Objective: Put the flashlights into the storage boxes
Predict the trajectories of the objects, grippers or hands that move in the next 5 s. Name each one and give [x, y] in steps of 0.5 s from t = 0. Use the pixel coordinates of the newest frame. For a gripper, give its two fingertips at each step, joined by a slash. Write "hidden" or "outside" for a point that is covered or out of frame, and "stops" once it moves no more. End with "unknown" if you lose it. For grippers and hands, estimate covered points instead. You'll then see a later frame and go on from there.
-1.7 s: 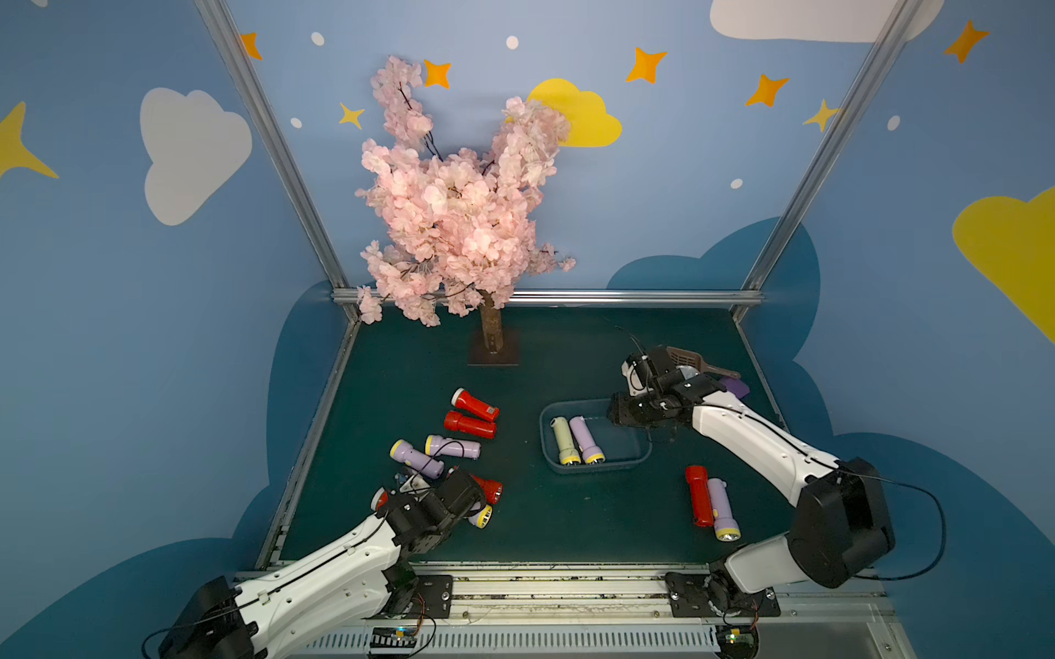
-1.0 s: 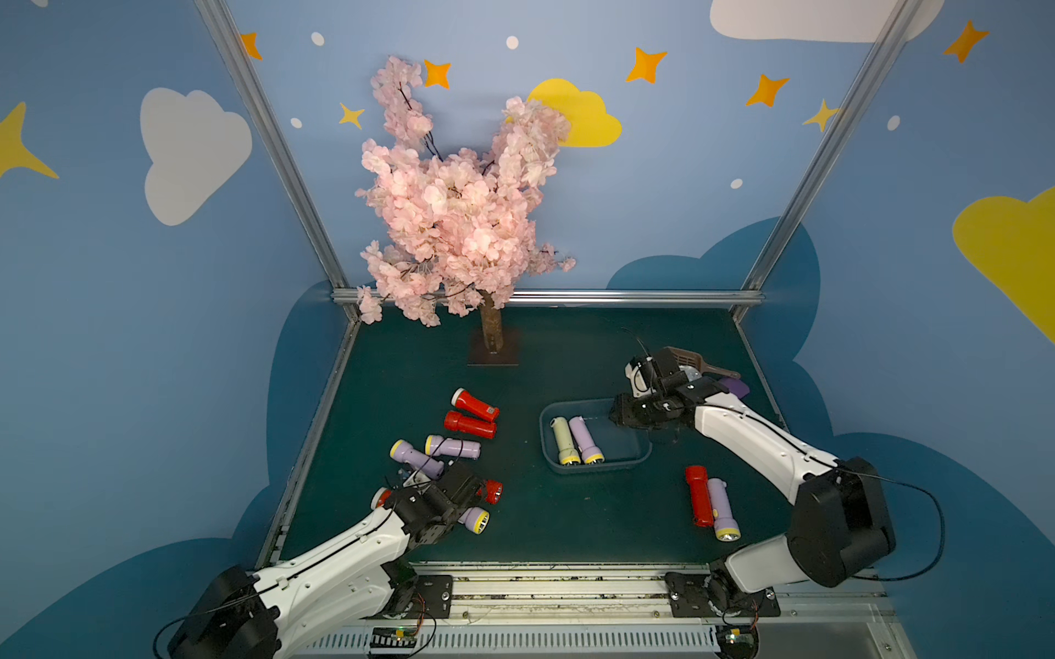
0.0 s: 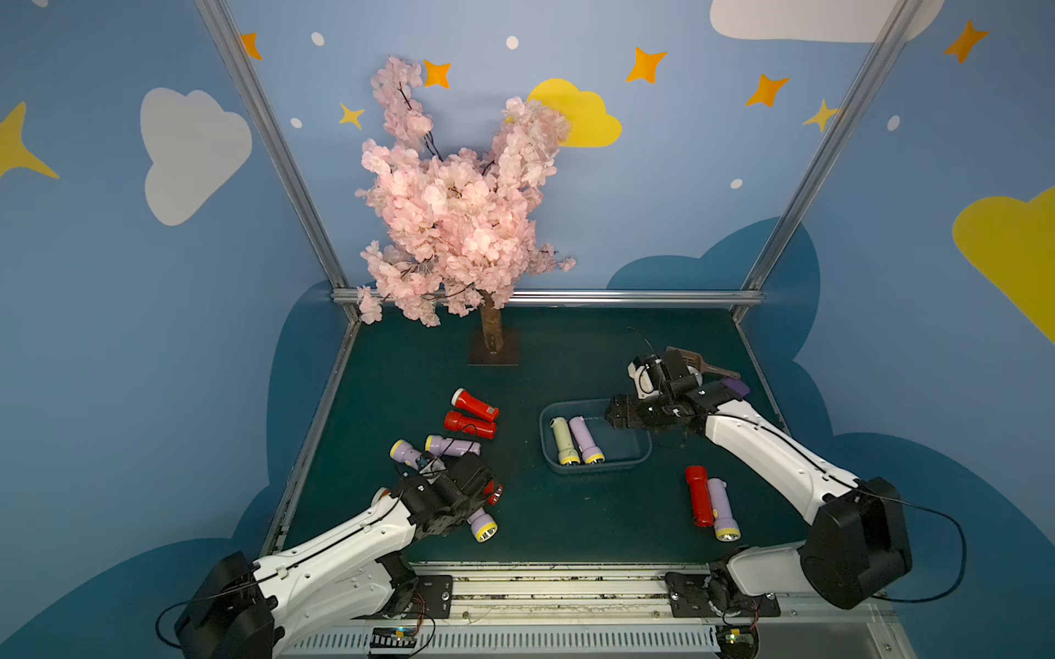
purple flashlight: [471, 514] [522, 466] [566, 429] [598, 428] [601, 436] [595, 438] stops
left gripper: [478, 502]/[462, 517] [531, 454]/[511, 465] [576, 420]/[555, 427] [608, 419]/[586, 424] [610, 426]/[589, 431] [605, 428]/[584, 433] [610, 424]/[582, 432] [588, 433]/[562, 449] [540, 467]/[521, 489] [503, 486]/[482, 508] [478, 480]/[458, 505]
right gripper: [607, 423]/[610, 400] [625, 444]/[627, 421] [637, 466]/[640, 442] [643, 476]/[646, 451] [645, 478]/[649, 453] [646, 478]/[649, 453] [644, 475]/[648, 450] [636, 471]/[639, 447] [618, 466]/[621, 443] [606, 465]/[608, 442] [591, 484]/[588, 462]

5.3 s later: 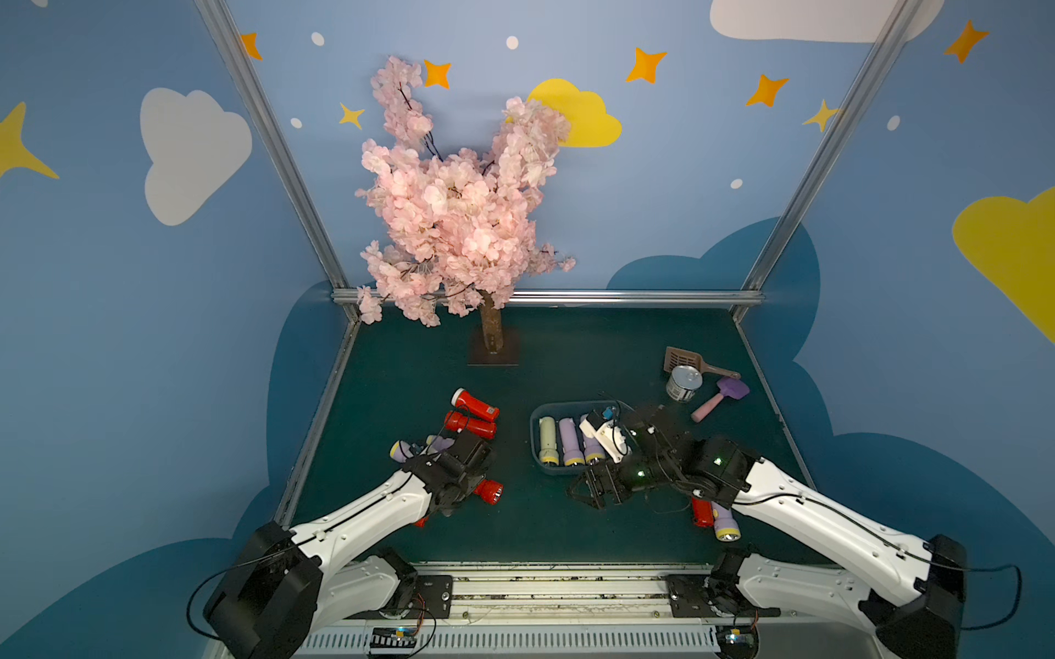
red flashlight: [476, 486] [476, 486] [476, 487] [483, 483] [512, 457] [562, 422] [610, 418] [611, 435] stops
left gripper: [480, 476]/[460, 502] [477, 474]/[460, 497] [477, 474]/[461, 494] [486, 469]/[470, 485] [517, 441]/[499, 455] [571, 406]/[550, 415] [620, 403]/[599, 409] [623, 419]/[600, 424] [620, 425]/[597, 430] [616, 419]/[592, 427] [601, 418]/[577, 431]
right gripper: [579, 504]/[570, 483] [565, 508]/[557, 487] [561, 503]/[553, 481] [564, 499]/[556, 477] [580, 491]/[574, 470] [606, 487]/[602, 466] [625, 492]/[622, 468] stops

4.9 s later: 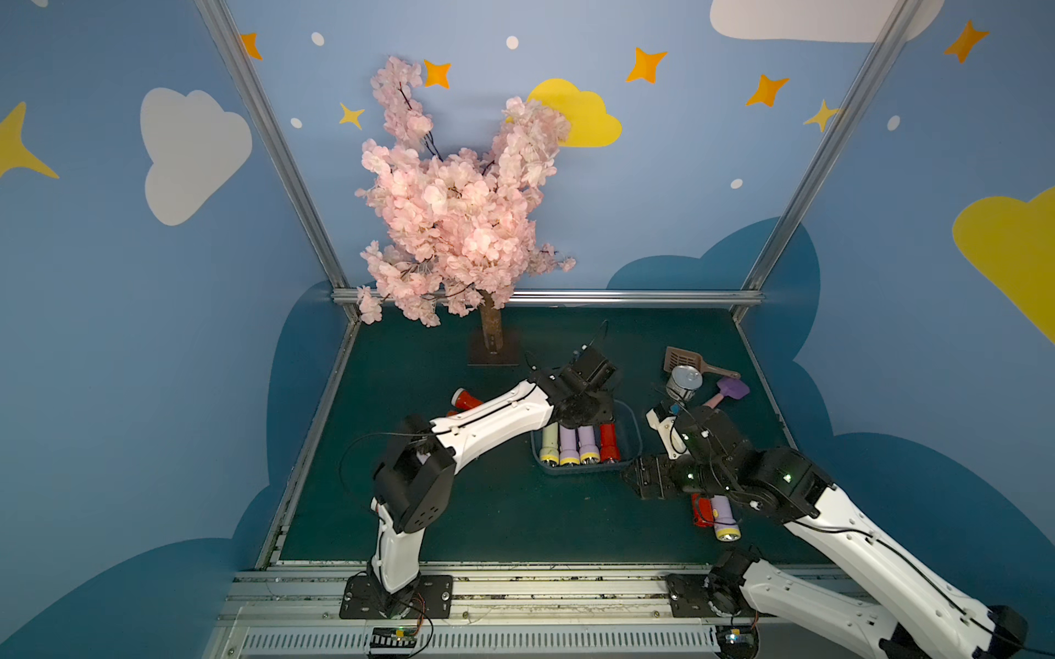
left gripper: [613, 414]/[587, 425] [524, 446]/[509, 468] [480, 473]/[457, 501] [445, 497]/[419, 527] [434, 505]/[409, 535] [430, 506]/[409, 533] [432, 506]/[414, 531] [435, 506]/[419, 529] [483, 471]/[465, 491] [560, 420]/[541, 435] [587, 425]/[567, 438]
right gripper: [628, 491]/[625, 468] [595, 484]/[592, 463] [580, 483]/[574, 461] [582, 479]/[575, 459] [588, 474]/[581, 454] [585, 474]/[578, 454] [576, 476]/[569, 456] [567, 478]/[560, 458] [575, 481]/[569, 461] [613, 479]/[610, 458] [623, 483]/[620, 461]

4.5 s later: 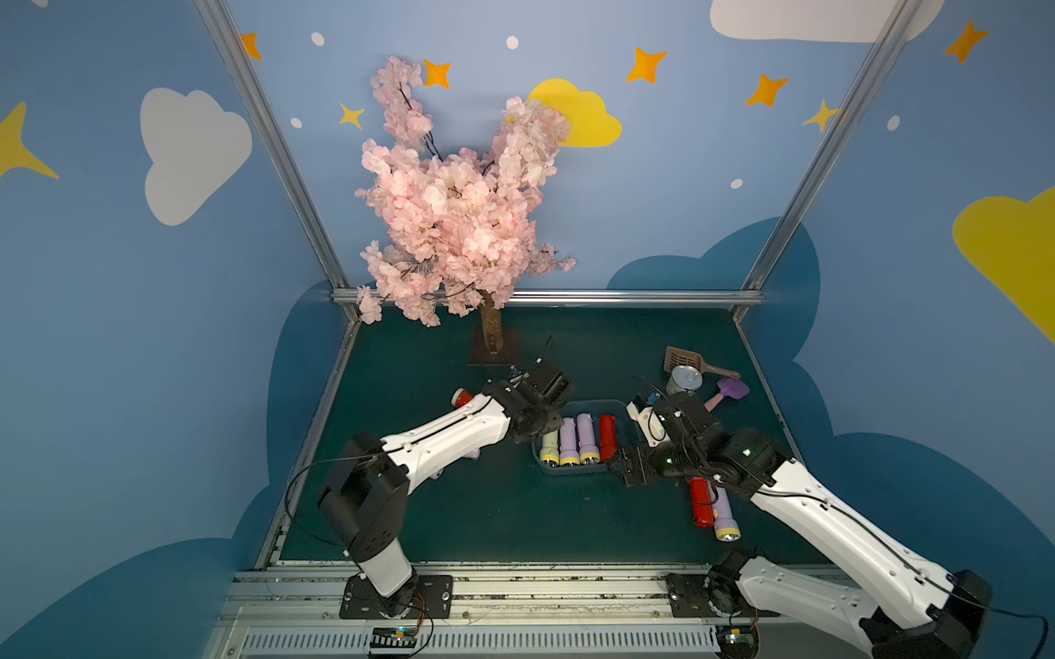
left gripper: [560, 420]/[541, 435] [587, 425]/[567, 438] [614, 430]/[593, 440] [641, 435]/[620, 443] [640, 443]/[617, 452] [639, 444]/[612, 454] [617, 442]/[592, 455] [554, 439]/[541, 462] [531, 443]/[518, 466] [509, 448]/[495, 470] [501, 450]/[488, 471]
right gripper: [613, 479]/[610, 458] [623, 483]/[620, 461] [632, 486]/[630, 463] [641, 489]/[640, 466] [644, 490]/[642, 467] [644, 491]/[643, 468] [641, 486]/[639, 463] [631, 471]/[631, 449] [648, 475]/[658, 457] [664, 478]/[684, 465] [673, 485]/[707, 490]

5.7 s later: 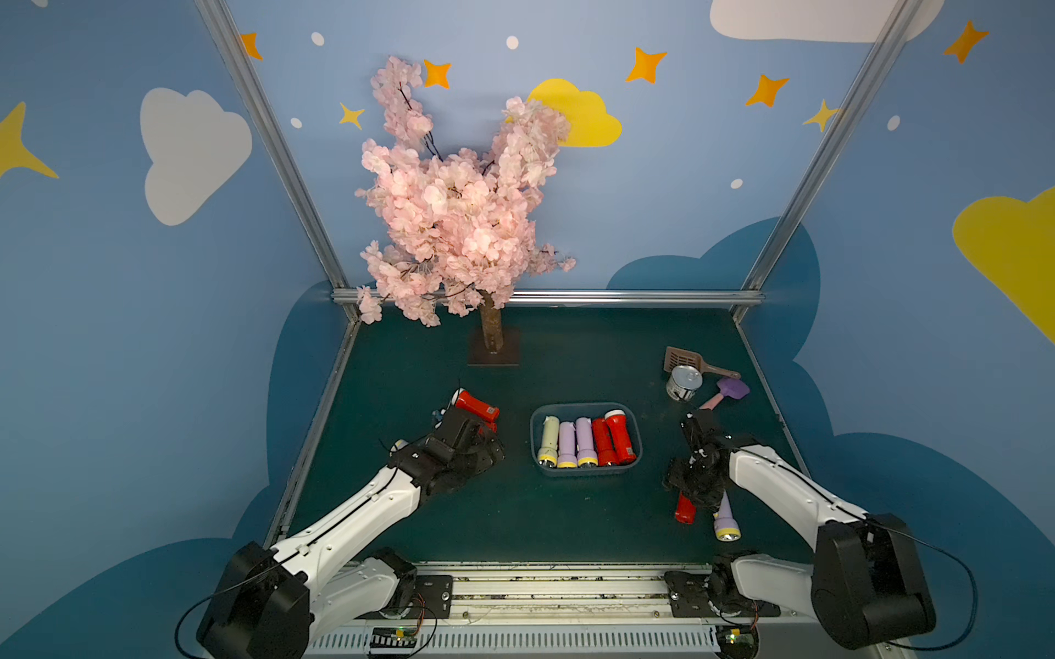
red flashlight: [689, 494] [682, 490] [678, 486] [677, 474] [661, 448] [602, 432] [558, 433] [550, 436] stops
left gripper: [501, 448]/[488, 470] [515, 451]/[503, 471] [560, 448]/[552, 471] [561, 445]/[551, 470] [535, 440]/[526, 466] [497, 444]/[487, 469] [479, 446]/[468, 471] stops
right gripper: [674, 488]/[702, 494] [669, 488]/[696, 495] [664, 491]/[691, 498] [664, 481]/[690, 488] [649, 458]/[673, 464] [593, 442]/[616, 445] [548, 443]/[571, 441] [540, 444]/[563, 443] stops

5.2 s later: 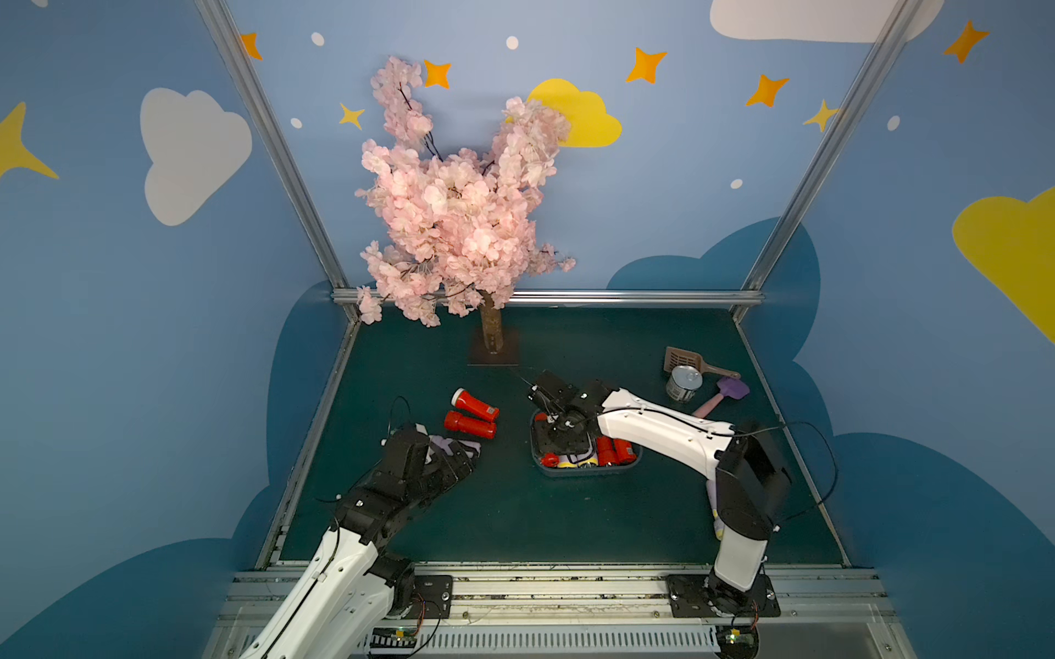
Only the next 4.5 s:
purple flashlight: hidden hidden hidden [417, 460] [417, 460] [417, 463] [419, 461] [445, 449] [527, 420] [562, 420]
left gripper: [473, 448]/[463, 473] [468, 453]/[449, 477] [456, 452]/[431, 480] [443, 452]/[418, 481] [438, 455]/[414, 482] [432, 458]/[414, 478] [435, 458]/[418, 476] [462, 446]/[445, 464] [545, 420]/[525, 434] [577, 422]/[556, 432]
right gripper: [536, 445]/[564, 442] [560, 451]/[561, 426] [578, 455]/[578, 429] [582, 452]/[582, 428] [580, 448]/[582, 425] [581, 448]/[582, 425] [585, 448]/[586, 424] [601, 457]/[603, 431] [625, 469]/[627, 444] [638, 478]/[640, 451]

